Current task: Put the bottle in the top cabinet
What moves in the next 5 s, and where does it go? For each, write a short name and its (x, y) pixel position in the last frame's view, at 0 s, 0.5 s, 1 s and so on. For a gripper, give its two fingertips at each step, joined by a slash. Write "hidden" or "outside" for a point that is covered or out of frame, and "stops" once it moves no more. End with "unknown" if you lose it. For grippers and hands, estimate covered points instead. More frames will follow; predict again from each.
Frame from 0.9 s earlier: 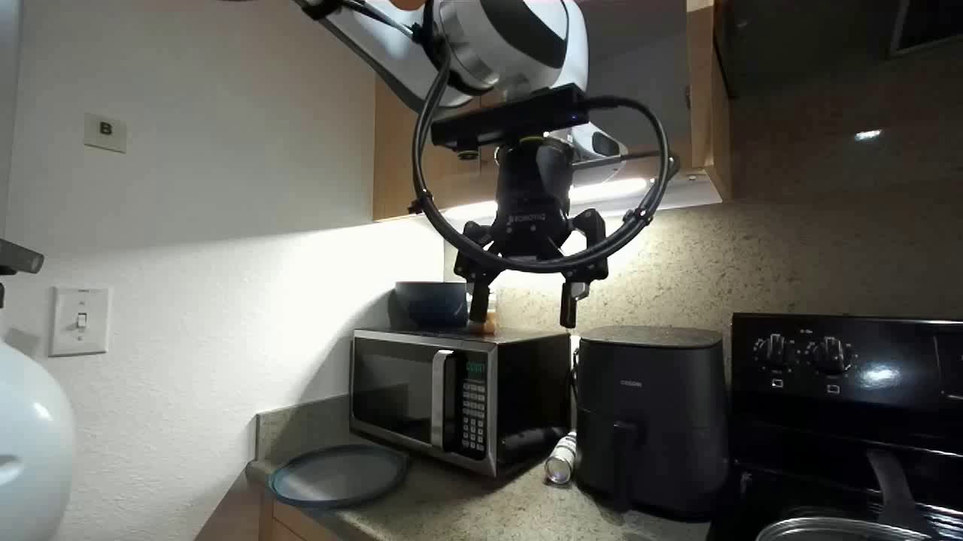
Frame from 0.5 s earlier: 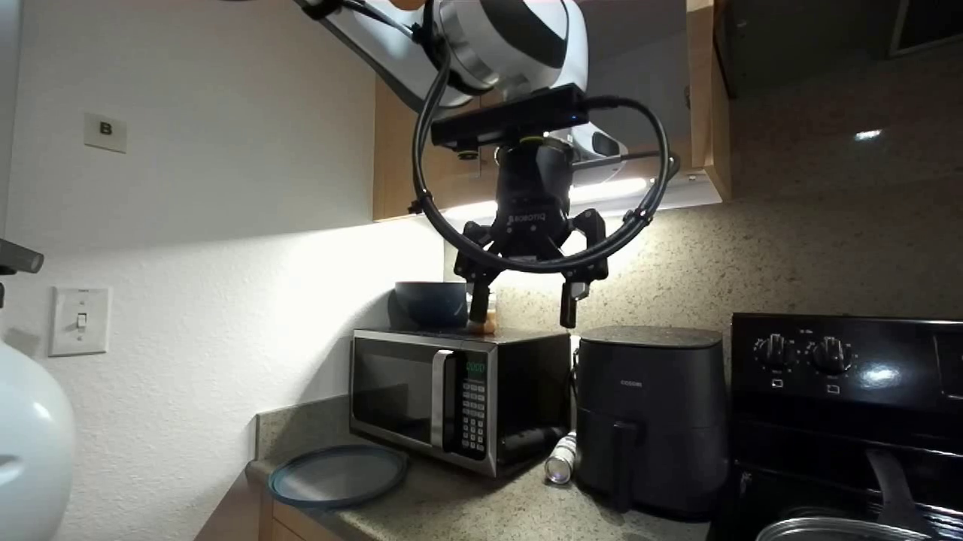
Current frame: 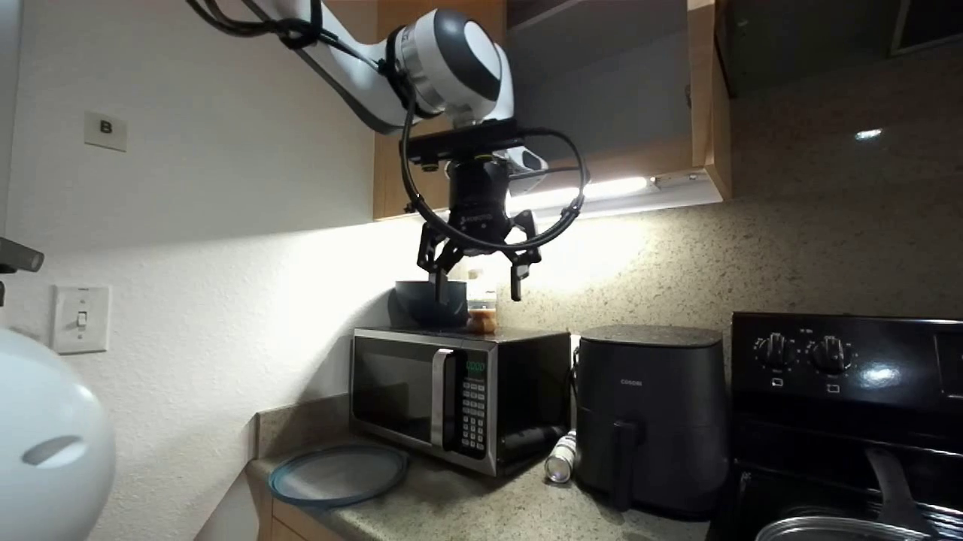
gripper: (515, 301)/(446, 306) (471, 282)/(413, 292) (472, 287)/(419, 294) (490, 308)/(447, 310) (481, 303)/(441, 299) (479, 299)/(445, 292) (489, 292)/(455, 287) (494, 287)/(461, 283) (484, 283)/(458, 280) (480, 284)/(463, 282) (492, 280)/(474, 278)

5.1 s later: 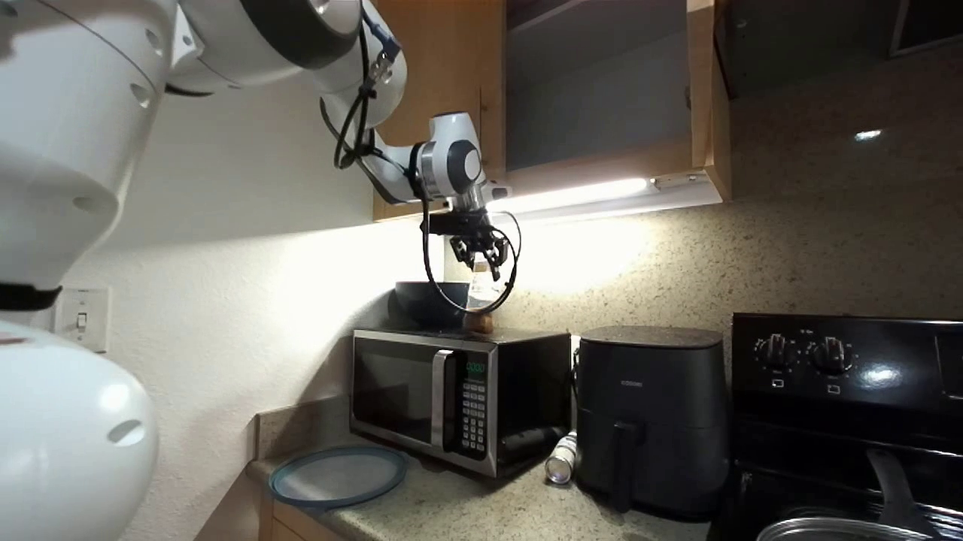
clear bottle with amber liquid: (481, 298) (481, 292) (496, 273) (512, 240) (529, 204) (545, 170) (547, 144) (550, 122) (557, 116) (562, 112) (565, 114)
gripper: (495, 279)/(478, 277) (499, 274)/(482, 271) (506, 262)/(489, 261) (541, 181)/(525, 186) (551, 151)/(535, 158) (551, 152)/(535, 159) (551, 153)/(535, 159) (560, 101)/(545, 107) (569, 87)/(556, 94) (572, 101)/(559, 106) (578, 97)/(561, 104)

